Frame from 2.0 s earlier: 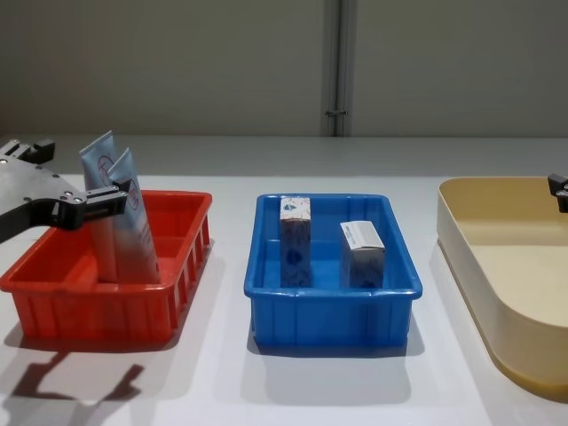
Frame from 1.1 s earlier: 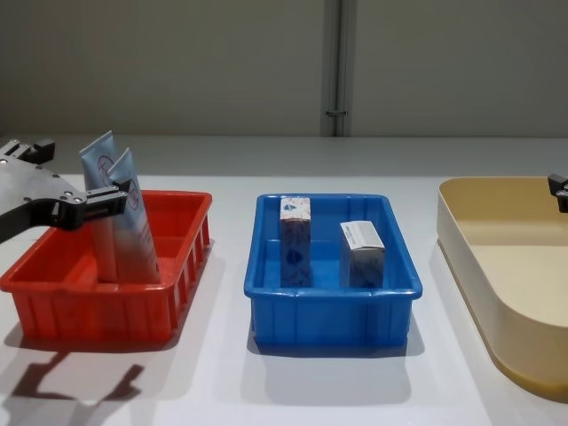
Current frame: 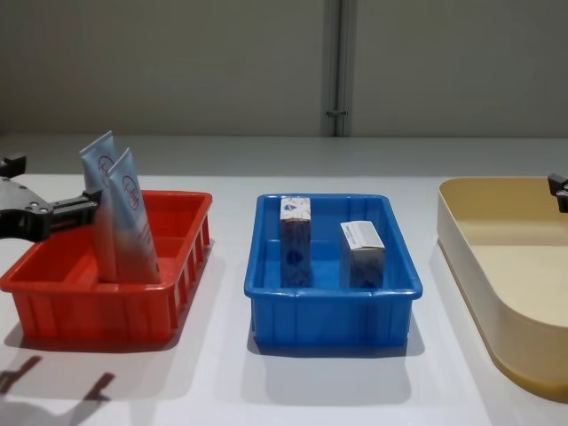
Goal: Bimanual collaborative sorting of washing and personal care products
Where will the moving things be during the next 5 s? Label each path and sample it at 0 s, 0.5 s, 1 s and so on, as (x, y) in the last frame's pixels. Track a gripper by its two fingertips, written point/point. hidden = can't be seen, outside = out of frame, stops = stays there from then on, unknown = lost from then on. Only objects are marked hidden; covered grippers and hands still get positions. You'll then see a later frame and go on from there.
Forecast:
left gripper: (20, 166)/(95, 198) (11, 184)/(86, 214) (30, 197)/(104, 224) (46, 202)/(118, 226) (66, 203)/(135, 223) (82, 204)/(149, 222) (92, 205)/(157, 223) (102, 206)/(165, 223) (110, 206)/(170, 223) (117, 207)/(169, 222) (130, 210)/(161, 220)

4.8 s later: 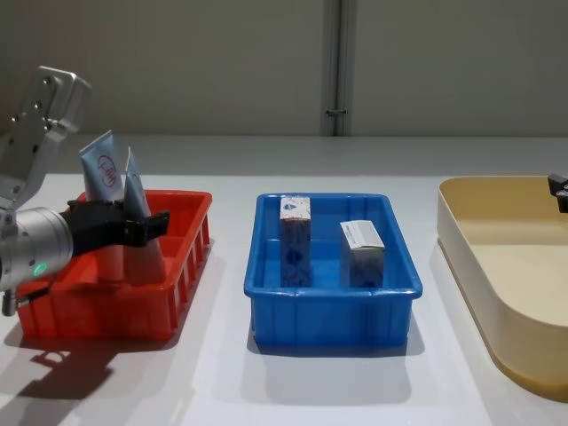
light blue and white facial cleanser tube: (142, 225) (141, 224) (142, 220) (137, 190) (108, 156) (76, 146) (113, 151) (200, 150) (281, 149) (332, 151) (368, 153)
left gripper: (126, 209)/(163, 220) (136, 212)/(156, 219) (140, 210)/(155, 215) (135, 178)/(150, 184) (106, 142)/(121, 148) (73, 133)/(89, 139) (109, 138)/(124, 145) (197, 138)/(209, 146) (280, 137)/(291, 146) (332, 139)/(343, 148) (369, 140)/(381, 150)

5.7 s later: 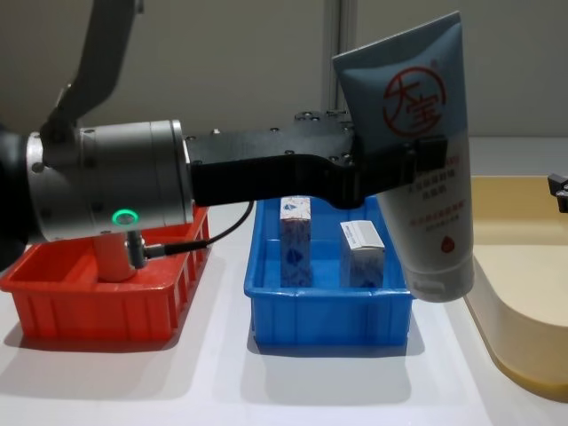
right gripper: (556, 185)/(566, 149) (544, 190)/(566, 150) (534, 198)/(566, 152) (517, 215)/(551, 163) (492, 226)/(520, 169) (457, 232)/(480, 171) (414, 237)/(440, 176) (393, 237)/(417, 182) (388, 234)/(408, 190) (382, 230)/(398, 198) (381, 227)/(396, 199)

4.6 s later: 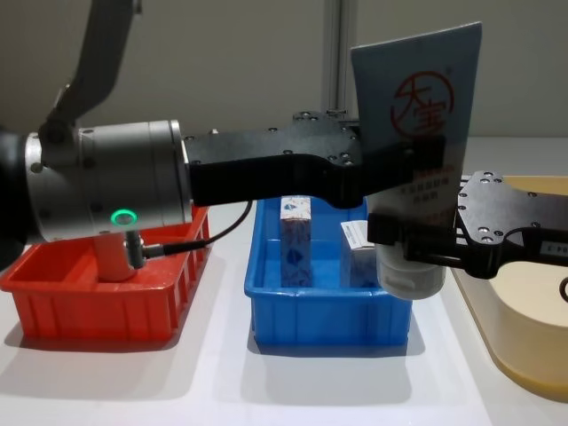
light blue and white facial cleanser tube: (414, 159) (414, 158) (414, 157) (414, 157) (423, 156) (468, 148) (508, 138) (542, 127) (566, 120) (554, 137) (547, 150)
left gripper: (420, 142)/(431, 152) (416, 139)/(435, 155) (412, 137)/(439, 158) (404, 131)/(447, 164) (395, 125)/(455, 170) stops
right gripper: (381, 229)/(396, 200) (381, 227)/(396, 199) (381, 225)/(396, 199) (382, 225)/(396, 199) (390, 222)/(404, 197) (433, 210)/(447, 186) (474, 195)/(489, 172) (511, 174)/(527, 154) (538, 160)/(556, 143) (528, 173)/(546, 158) (524, 185)/(543, 170)

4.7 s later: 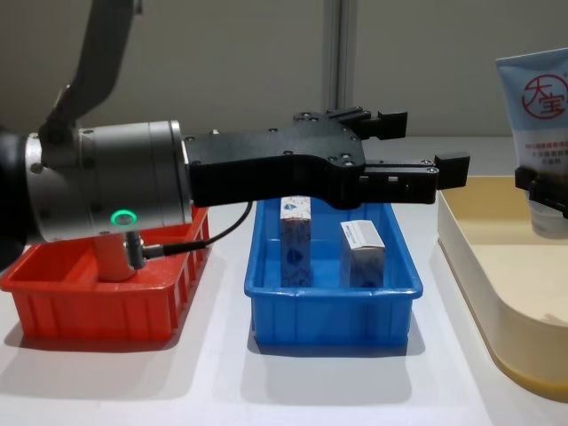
light blue and white facial cleanser tube: (548, 143) (547, 155) (547, 167) (552, 179) (559, 192) (561, 215) (535, 240) (501, 258) stops
left gripper: (395, 125)/(455, 170) (395, 125)/(455, 170) (395, 125)/(455, 170) (395, 125)/(455, 170) (395, 125)/(455, 170) (395, 125)/(455, 170) (395, 125)/(455, 170) (395, 125)/(455, 170) (395, 125)/(455, 170) (393, 126)/(453, 171) (378, 129)/(438, 174)
right gripper: (523, 178)/(541, 163) (525, 189)/(543, 174) (528, 200)/(546, 185) (534, 211)/(552, 195) (540, 222)/(558, 207) (540, 227)/(565, 207) (534, 228)/(566, 199) (530, 225)/(566, 190) (537, 200)/(566, 166) (544, 186)/(566, 152) (552, 177)/(566, 143)

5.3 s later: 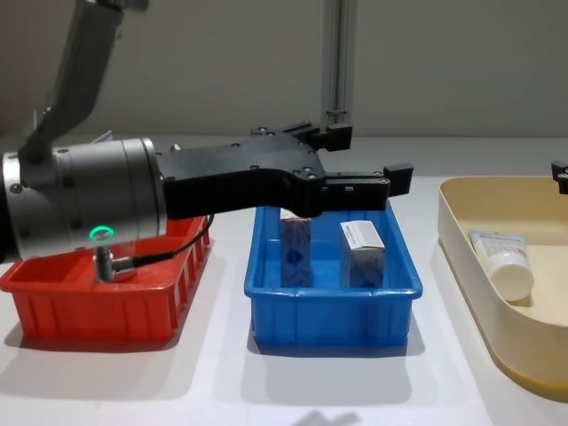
left gripper: (341, 137)/(401, 179) (267, 148)/(328, 186) (196, 154)/(260, 189) (122, 156)/(191, 189) (54, 152)/(130, 186) (48, 151)/(123, 186) stops
right gripper: (558, 171)/(566, 138) (558, 175)/(566, 140) (556, 185)/(566, 149) (556, 185)/(566, 149) (556, 185)/(566, 149) (558, 193)/(566, 155) (554, 209)/(566, 169) (518, 223)/(566, 178) (476, 238)/(531, 192) (439, 241)/(496, 200) (407, 239)/(467, 201)

